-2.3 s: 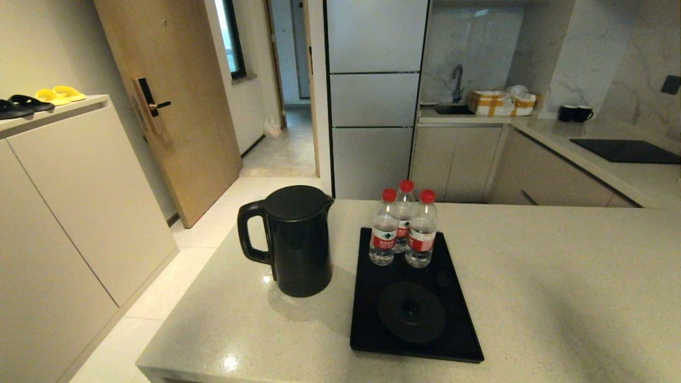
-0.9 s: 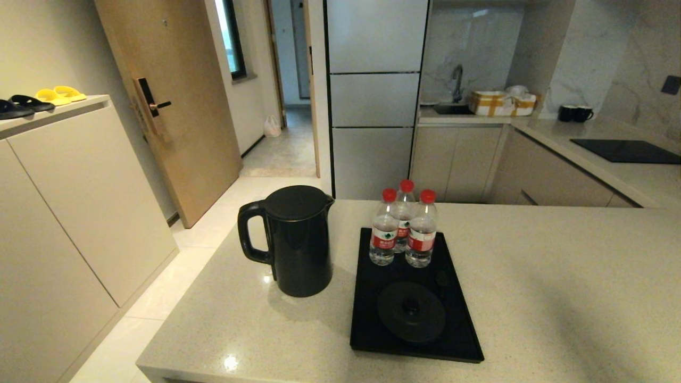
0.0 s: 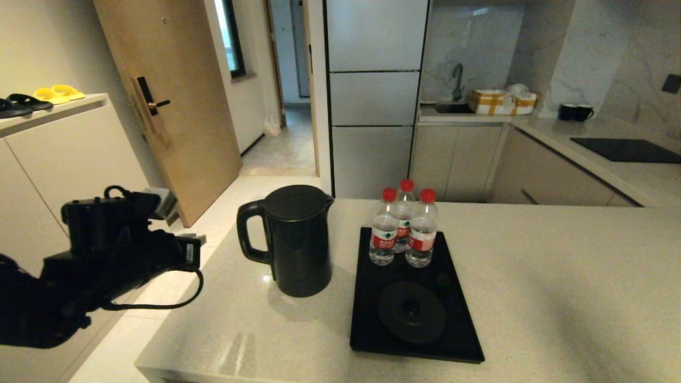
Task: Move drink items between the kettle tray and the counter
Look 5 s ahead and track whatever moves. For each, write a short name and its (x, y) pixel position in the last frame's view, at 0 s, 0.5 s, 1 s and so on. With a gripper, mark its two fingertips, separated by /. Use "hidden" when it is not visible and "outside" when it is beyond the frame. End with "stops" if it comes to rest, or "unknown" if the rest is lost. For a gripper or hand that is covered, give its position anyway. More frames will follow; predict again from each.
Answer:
black electric kettle: (294, 239) (294, 239) (294, 239) (294, 239) (294, 239) (294, 240) (292, 244) (291, 249) (295, 243) (318, 241) (370, 269)
robot's left gripper: (191, 234)/(201, 235) (204, 248)/(237, 254) (211, 242)/(252, 251) (214, 225)/(258, 233) (218, 223)/(262, 229) (229, 221)/(259, 225) (240, 220)/(250, 222) (243, 218)/(253, 219) (240, 205)/(251, 205) (259, 198)/(271, 198) (307, 211)/(319, 212)

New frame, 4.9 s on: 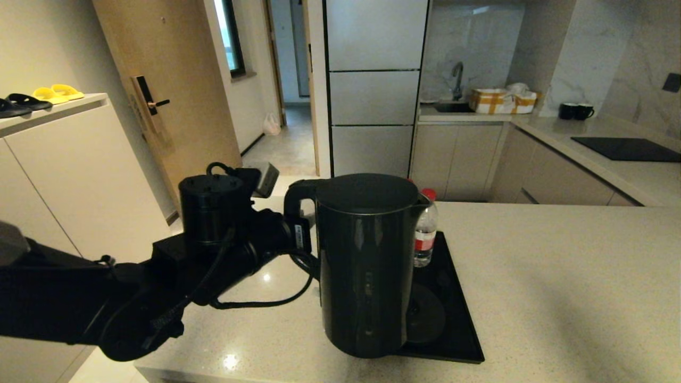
black electric kettle: (361, 262) (395, 291) (412, 305) (429, 290) (434, 279) (437, 276) (440, 268) (430, 258) (421, 250) stops
robot's left gripper: (297, 206)/(309, 207) (332, 227)/(345, 230) (350, 239)/(362, 242) (367, 224)/(379, 227) (369, 220)/(381, 223) (371, 217)/(383, 219) (376, 208)/(388, 210) (372, 207)/(383, 209) (364, 215)/(373, 216) (362, 218)/(372, 220) (363, 212)/(373, 215)

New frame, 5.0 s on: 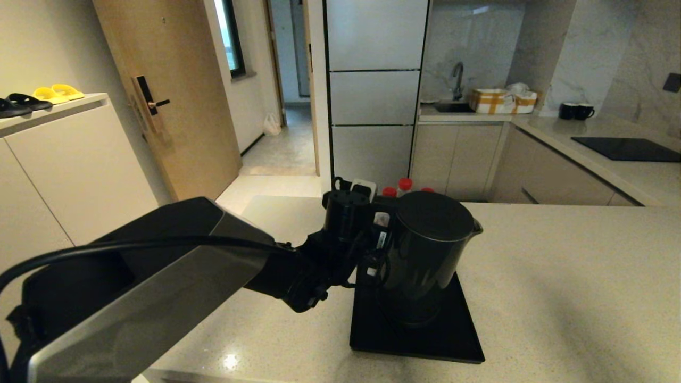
robot's left gripper: (363, 212)/(373, 215) (365, 216)/(375, 219) (363, 231)/(373, 234) (362, 230)/(372, 234) (362, 228)/(372, 231) (352, 230)/(374, 238) (345, 224)/(381, 236) (338, 225)/(380, 239) (331, 223)/(377, 236) (302, 220)/(355, 233) (226, 211)/(250, 214)

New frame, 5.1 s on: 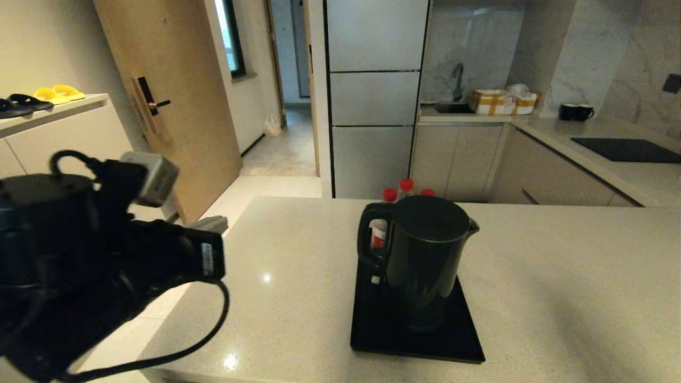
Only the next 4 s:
robot's left gripper: (215, 213)/(226, 214) outside outside outside outside stops

